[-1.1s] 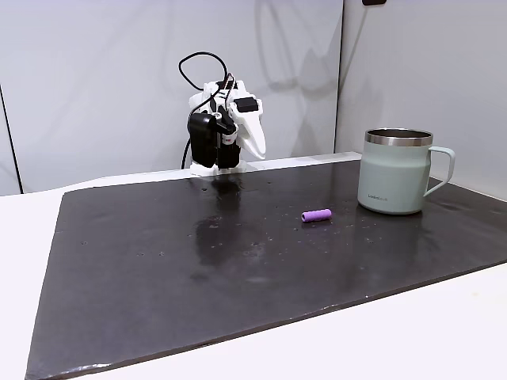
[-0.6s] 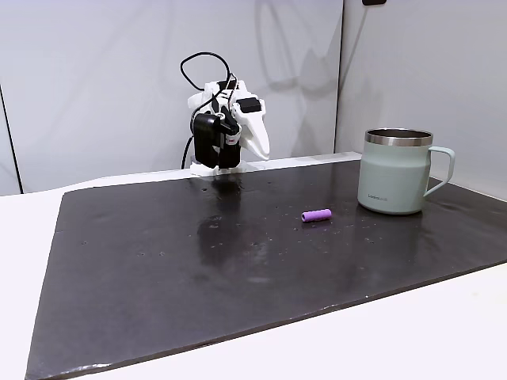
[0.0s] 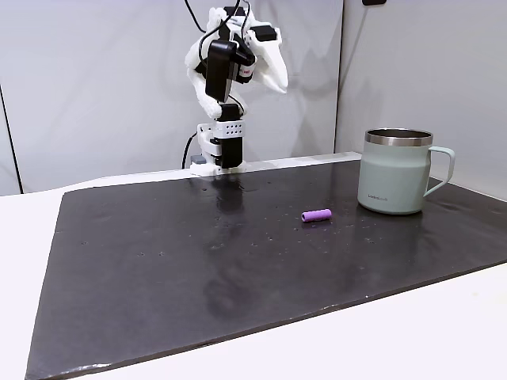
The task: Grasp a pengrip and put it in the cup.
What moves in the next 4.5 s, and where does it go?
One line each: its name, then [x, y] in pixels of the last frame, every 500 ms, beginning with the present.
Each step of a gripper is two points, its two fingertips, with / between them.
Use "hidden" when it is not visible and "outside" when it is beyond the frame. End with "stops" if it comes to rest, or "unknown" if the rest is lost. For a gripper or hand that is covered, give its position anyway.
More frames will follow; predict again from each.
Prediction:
purple pen grip: [316, 215] [316, 215] [316, 215] [316, 215] [316, 215] [312, 205] [313, 156] [332, 72] [364, 74] [395, 75]
white robot gripper: [285, 89]/[284, 93] [305, 78]/[299, 85] [317, 131]/[303, 134] [320, 174]/[305, 170] [322, 210]/[308, 201] [316, 212]/[307, 205] [315, 159]/[310, 156] [334, 73]/[326, 72] [367, 74]/[358, 74] [399, 76]/[390, 76]

